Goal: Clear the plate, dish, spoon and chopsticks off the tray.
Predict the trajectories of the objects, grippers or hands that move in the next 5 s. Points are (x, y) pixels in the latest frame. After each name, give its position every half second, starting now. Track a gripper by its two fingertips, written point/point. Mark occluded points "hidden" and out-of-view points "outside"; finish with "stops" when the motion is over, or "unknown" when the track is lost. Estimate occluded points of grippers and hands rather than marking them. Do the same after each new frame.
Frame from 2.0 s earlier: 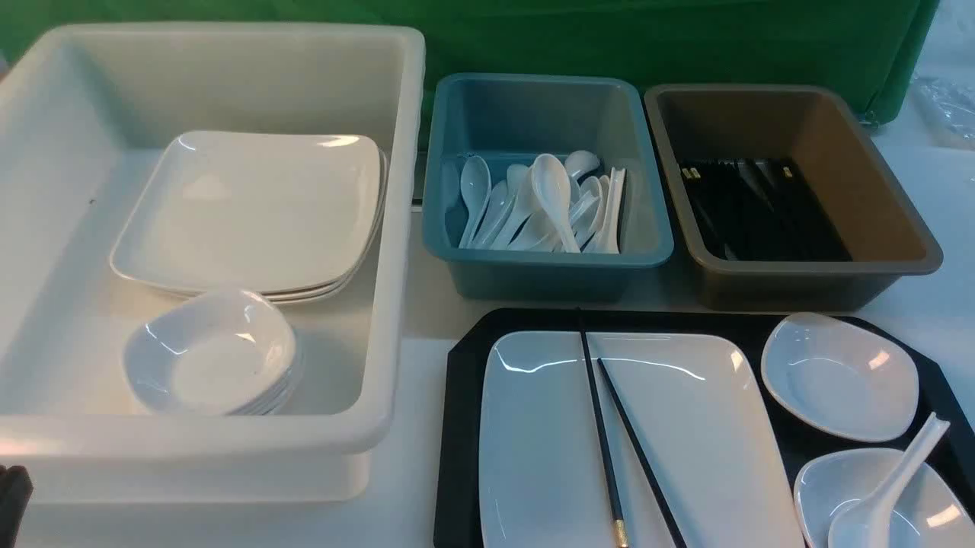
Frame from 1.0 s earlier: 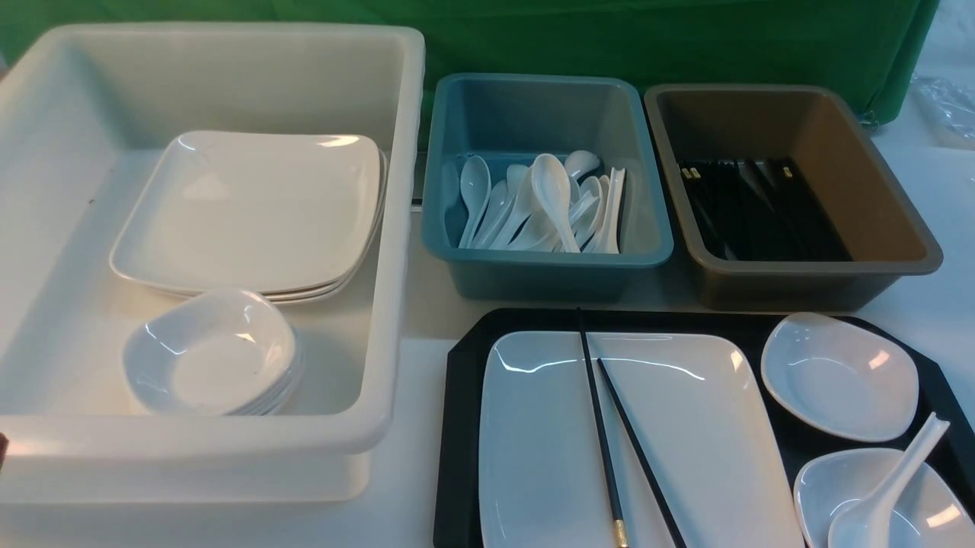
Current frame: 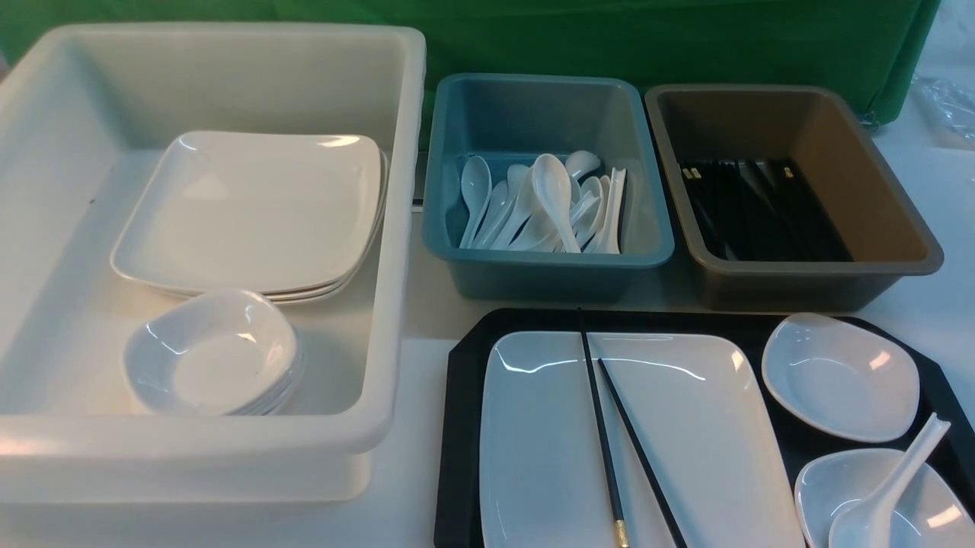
black chopstick: (602, 431) (602, 431) (602, 431) (602, 431) (602, 431) (601, 439) (606, 427) (645, 347) (744, 159) (777, 87) (762, 148)
black chopstick: (641, 455) (641, 455) (641, 455) (641, 455) (641, 455) (623, 460) (627, 450) (668, 375) (751, 184) (779, 119) (766, 169)
robot's left gripper: outside (228, 192)/(228, 192) (559, 325)/(559, 325) (416, 216)/(418, 217) (302, 300)/(303, 301) (305, 333)/(307, 334) (340, 299)/(342, 300) (382, 230)/(384, 231) (468, 114)/(470, 115) (561, 139)/(563, 140) (574, 160)/(575, 161)
robot's right gripper: outside outside outside (744, 497)/(787, 484) (593, 484)/(661, 456) (598, 492)/(637, 478) (626, 484)/(635, 479) (652, 460)/(659, 455) (736, 185)/(744, 184) (783, 82)/(791, 82) (746, 176)/(771, 176)

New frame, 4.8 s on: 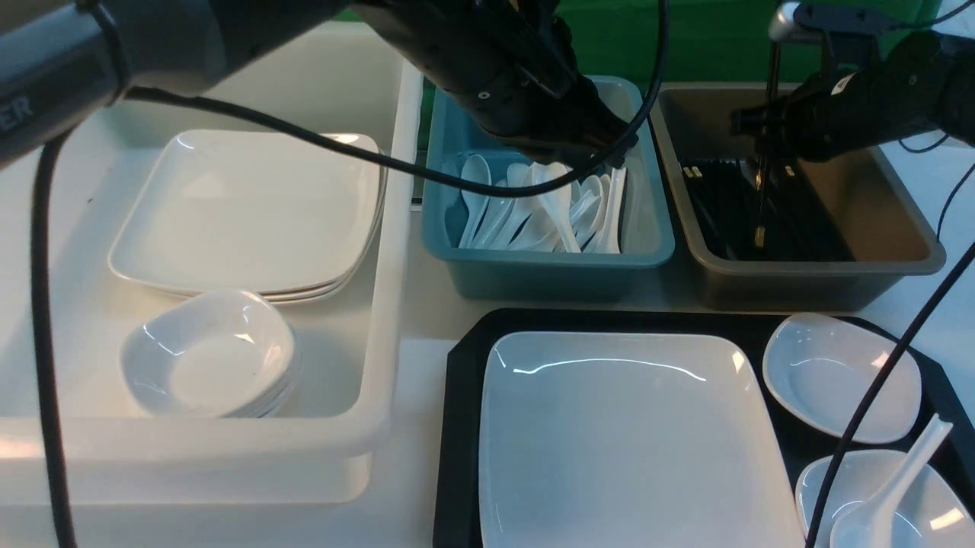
black chopstick: (766, 119) (756, 192) (754, 207) stops
black chopstick: (766, 149) (765, 200) (765, 210) stops
white soup spoon: (885, 493) (885, 493) (885, 493) (885, 493) (885, 493) (911, 496) (918, 391) (755, 177) (576, 159) (527, 210) (527, 210)
robot's left gripper: (578, 148)/(580, 149) (565, 182)/(567, 183) (585, 250)/(587, 251) (683, 374)/(684, 376) (687, 359)/(688, 361) (727, 322)/(728, 323) (713, 290)/(714, 292) (533, 29)/(535, 30) (443, 42)/(445, 43) (457, 94)/(459, 95) (590, 315)/(591, 316)
robot's right gripper: (759, 145)/(767, 146) (751, 212)/(781, 212) (929, 260)/(935, 260) (917, 464)/outside (895, 434)/(966, 452) (915, 426)/(934, 432) (934, 341)/(954, 347) outside (555, 47)/(579, 54) (686, 127)/(695, 126) (852, 475)/(876, 462)

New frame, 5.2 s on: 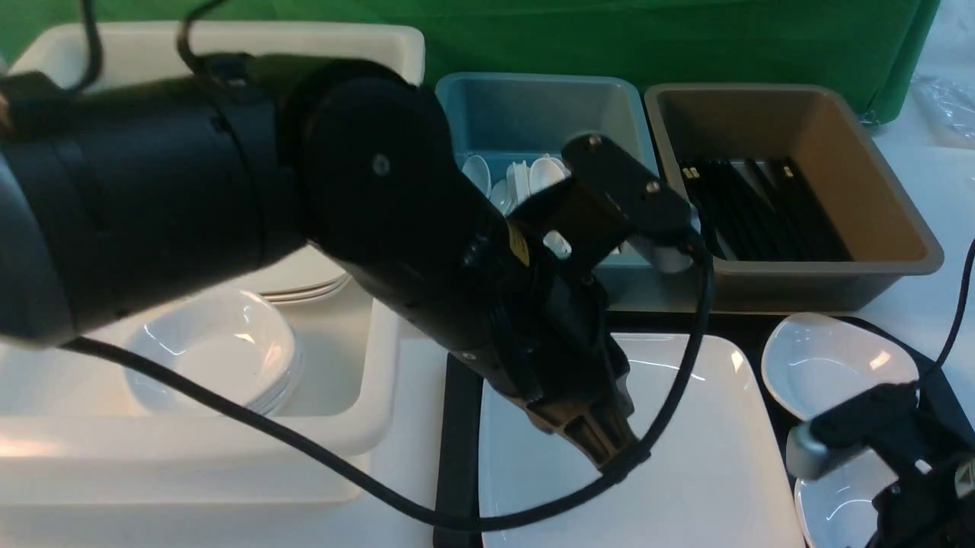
small white dish: (884, 505) (884, 505) (891, 513) (894, 437) (600, 165) (246, 227) (183, 289) (197, 330) (206, 355) stops
robot's left gripper: (616, 401)/(618, 403) (622, 417)/(623, 419) (622, 418)/(624, 420) (605, 346)/(607, 347) (262, 69)/(264, 70) outside outside (49, 189)/(52, 189) (435, 363)/(436, 364) (597, 387)/(599, 389) (625, 301)/(627, 303)
robot's right gripper: outside outside outside (880, 435)/(888, 431) (639, 130)/(646, 124) (159, 223)/(166, 215) (139, 358)/(164, 325) (342, 215)/(369, 175) (817, 240)/(824, 236) (844, 420)/(906, 385) (805, 444)/(861, 411)

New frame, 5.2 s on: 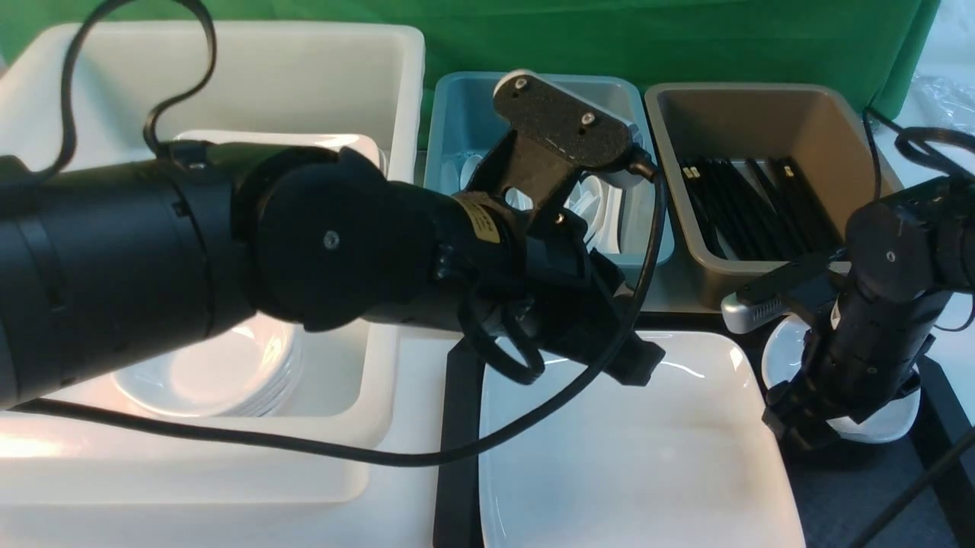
small white dish: (839, 378) (850, 303) (862, 228) (689, 249) (470, 294) (251, 340) (207, 347) stops
white square plate: (634, 448) (639, 445) (645, 442) (646, 441) (646, 441) (646, 441) (646, 441) (646, 441) (646, 441) (625, 441) (631, 423)
black serving tray: (705, 438) (712, 437) (718, 436) (719, 435) (719, 435) (719, 435) (719, 435) (719, 435) (719, 435) (699, 436) (686, 437)
robot's left gripper: (626, 300)/(628, 301) (624, 309)/(626, 311) (549, 265)/(550, 266) (215, 101)/(217, 102) outside outside (84, 259)/(86, 260) (166, 306)/(168, 307) (175, 308)/(176, 309) stops
robot's right gripper: (794, 445)/(848, 413) (818, 422)/(834, 411) (862, 269)/(870, 266) (464, 109)/(471, 104) (168, 292)/(174, 285) (141, 368)/(186, 314) (532, 108)/(535, 105) (859, 316)/(871, 318) (739, 371)/(783, 377) (694, 370)/(718, 369) (727, 297)/(734, 296)

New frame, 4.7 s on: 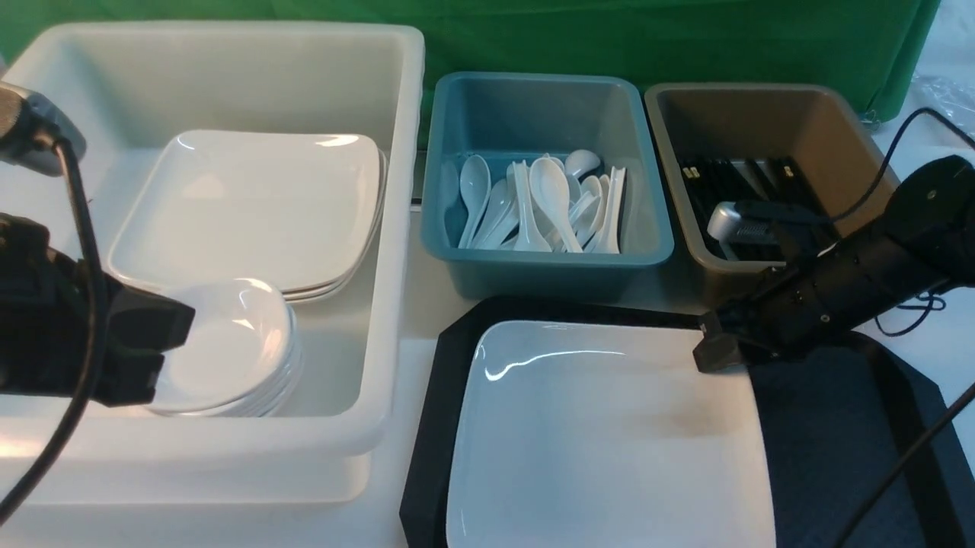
white square plate: (611, 441) (644, 411) (687, 384) (693, 277) (617, 99) (394, 72) (291, 81) (268, 114) (245, 148) (246, 175) (247, 202)
robot's left gripper: (176, 318)/(178, 319) (176, 309)/(178, 310) (176, 306)/(178, 308) (169, 261)/(171, 262) (150, 150)/(152, 150) outside (38, 20)/(41, 20) (39, 43)/(42, 43) (41, 49)/(44, 49) (44, 62)/(47, 62) (45, 73)/(48, 73)
robot's right gripper: (700, 363)/(719, 362) (740, 278)/(746, 276) (779, 236)/(786, 234) (812, 110)/(819, 108) outside outside outside (343, 6)/(350, 5) (338, 47)/(345, 45) (327, 42)/(364, 29) (315, 42)/(333, 33)

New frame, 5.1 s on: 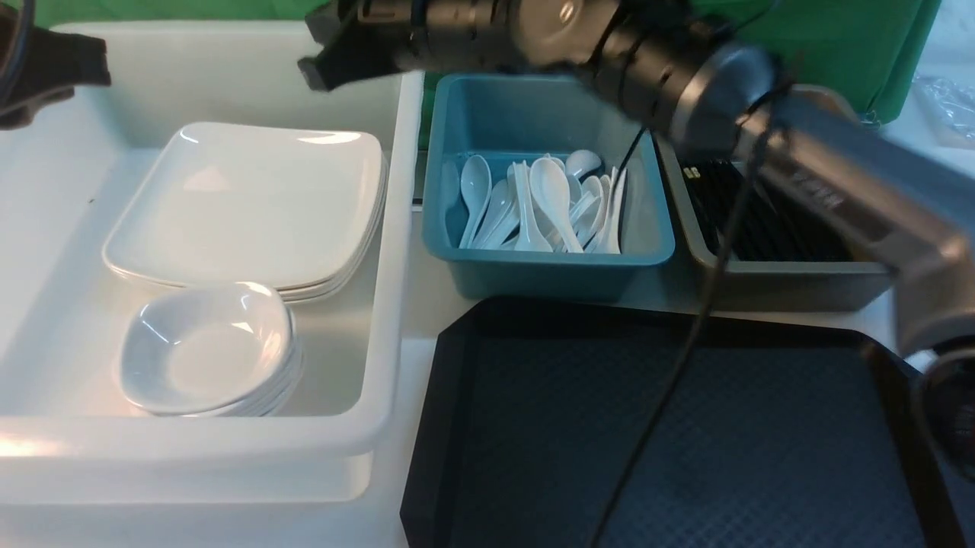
robot's left gripper: (44, 74)/(47, 74) (174, 80)/(176, 81) (199, 135)/(201, 136) (193, 177)/(196, 178) (68, 407)/(71, 408) (2, 438)/(5, 440) outside outside stops
robot's right gripper: (321, 17)/(327, 14) outside outside outside outside outside outside outside outside outside outside

